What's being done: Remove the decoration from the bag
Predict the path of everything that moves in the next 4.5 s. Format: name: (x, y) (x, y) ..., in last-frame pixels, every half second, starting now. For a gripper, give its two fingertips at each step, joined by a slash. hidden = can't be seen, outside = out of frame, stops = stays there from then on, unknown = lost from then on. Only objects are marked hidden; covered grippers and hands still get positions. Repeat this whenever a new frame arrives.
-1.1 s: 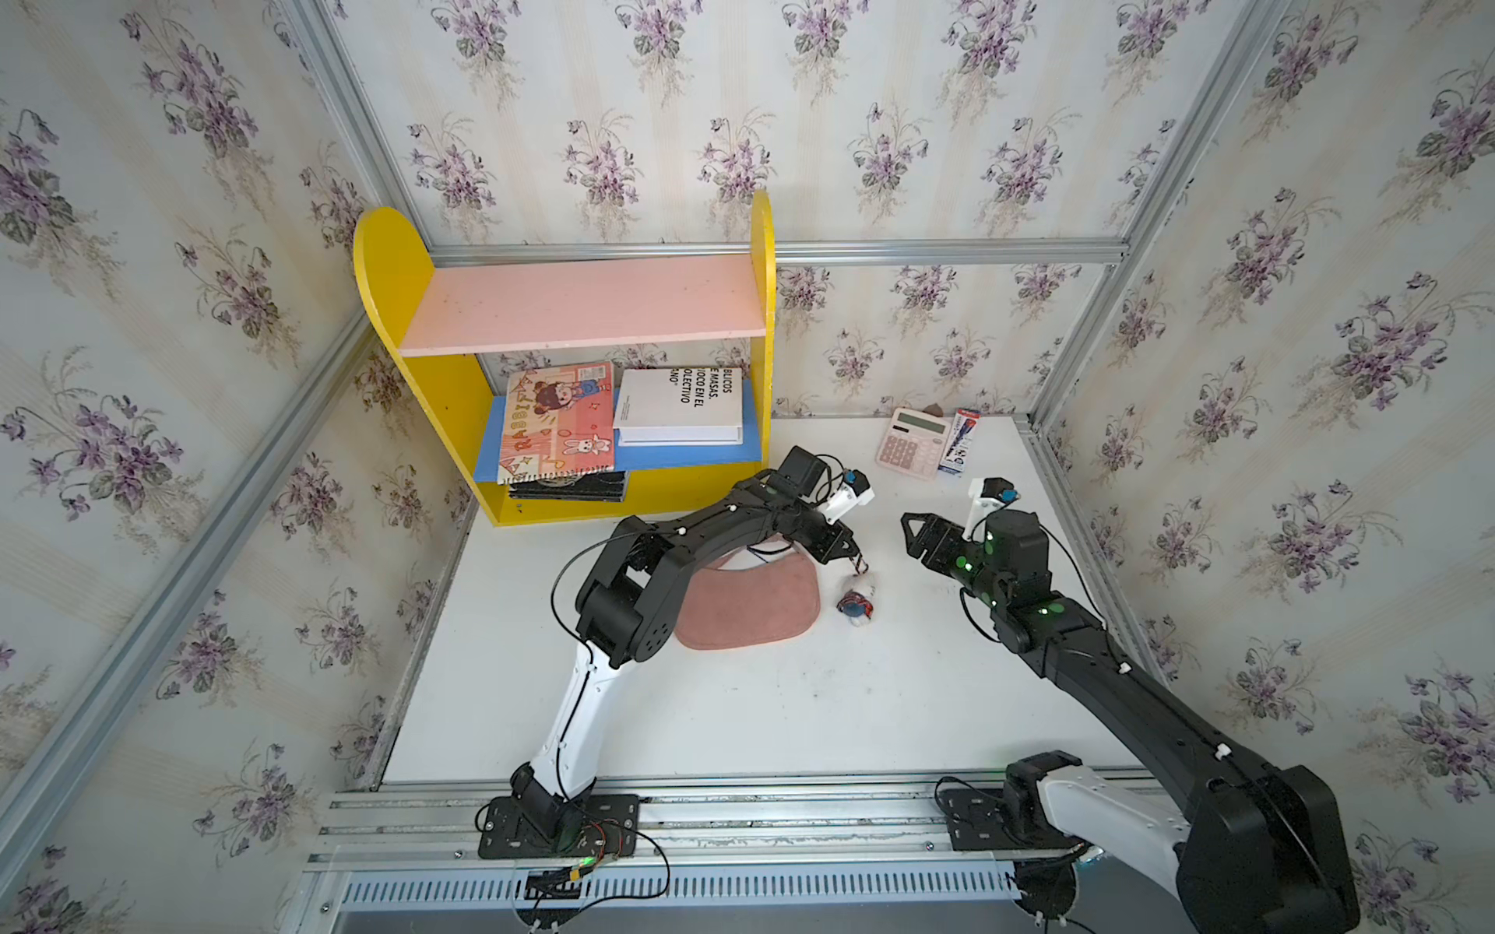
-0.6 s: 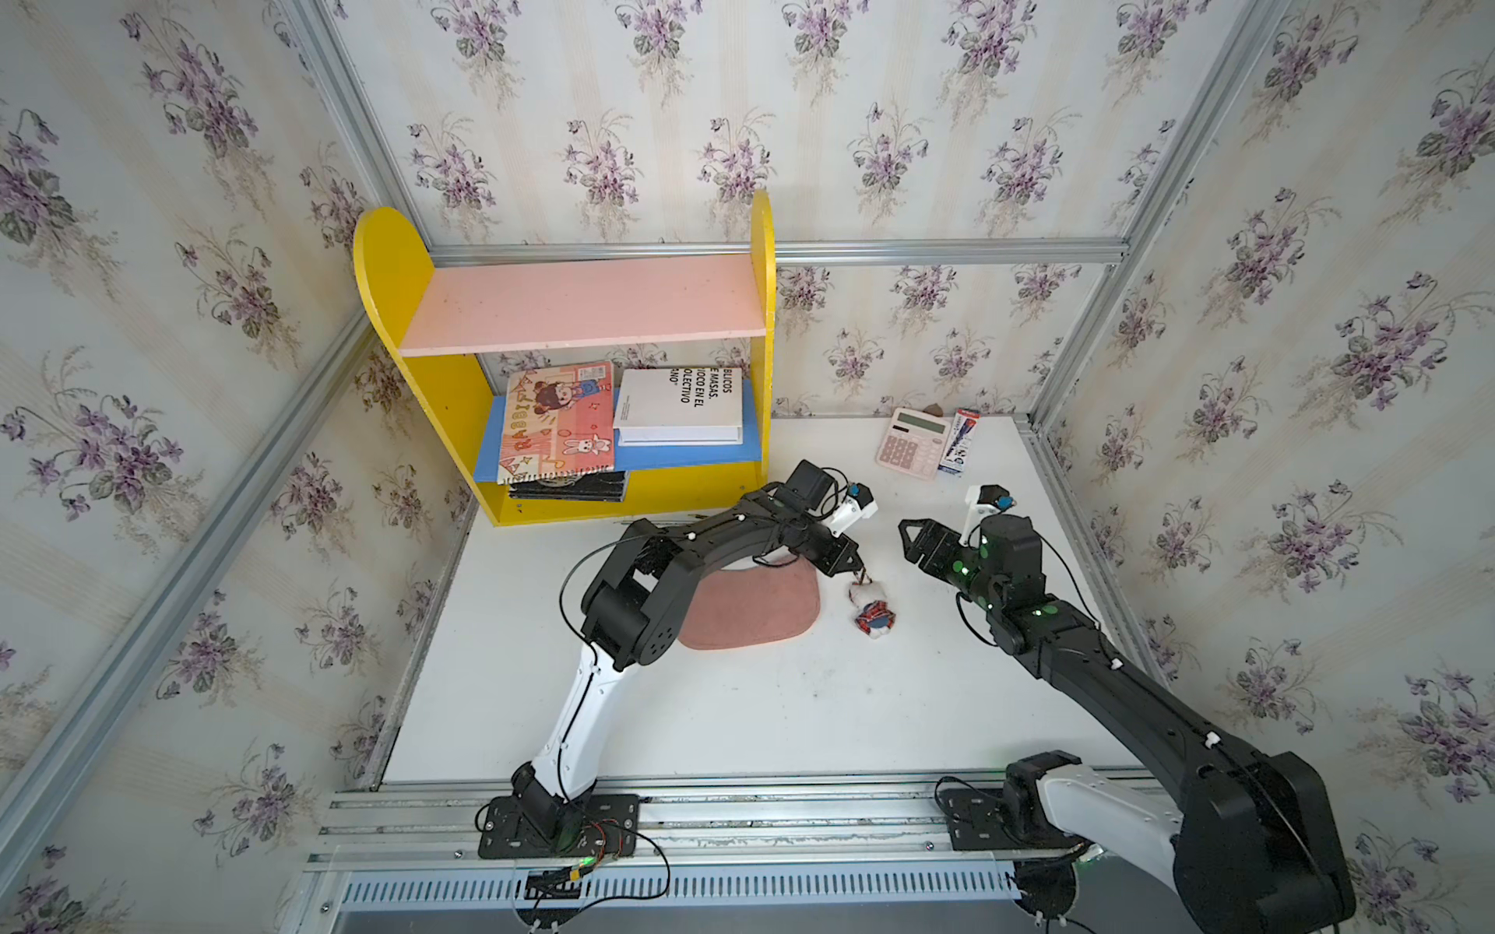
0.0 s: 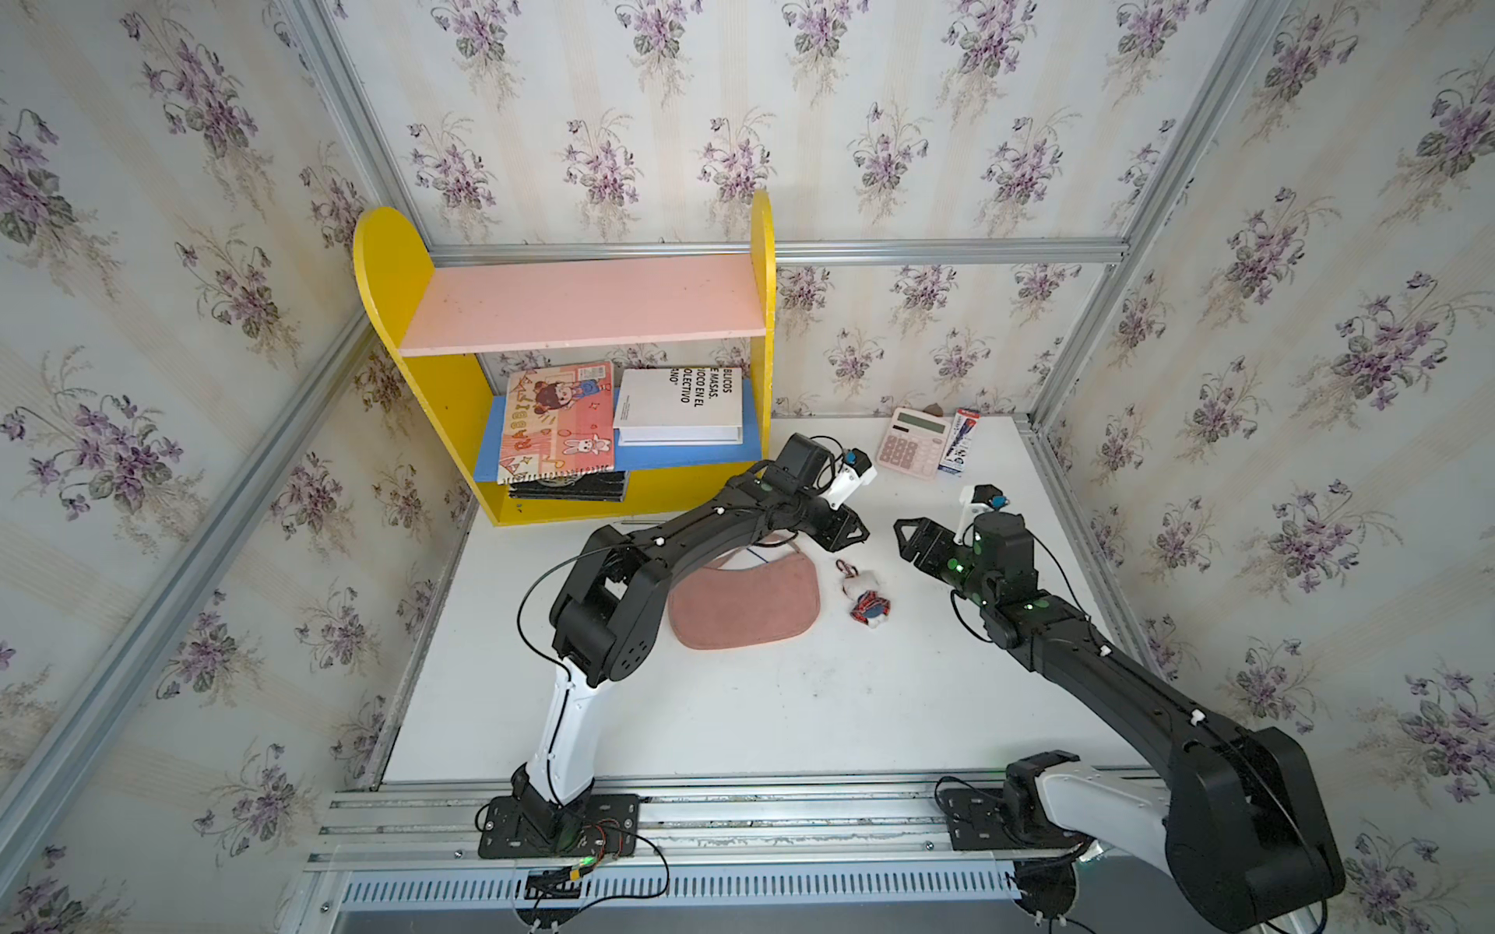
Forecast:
robot's left gripper: (857, 528)/(867, 536) (806, 512)/(825, 522) (666, 570)/(695, 571) (651, 577)/(680, 575) (584, 536)/(626, 534) (510, 565)/(551, 552) (545, 555)/(590, 547) (549, 546)/(601, 539) stops
robot's right gripper: (898, 524)/(930, 541) (882, 534)/(912, 547) (801, 582)/(818, 585) (787, 596)/(806, 598) (889, 518)/(946, 524) (965, 537)/(1025, 552) stops

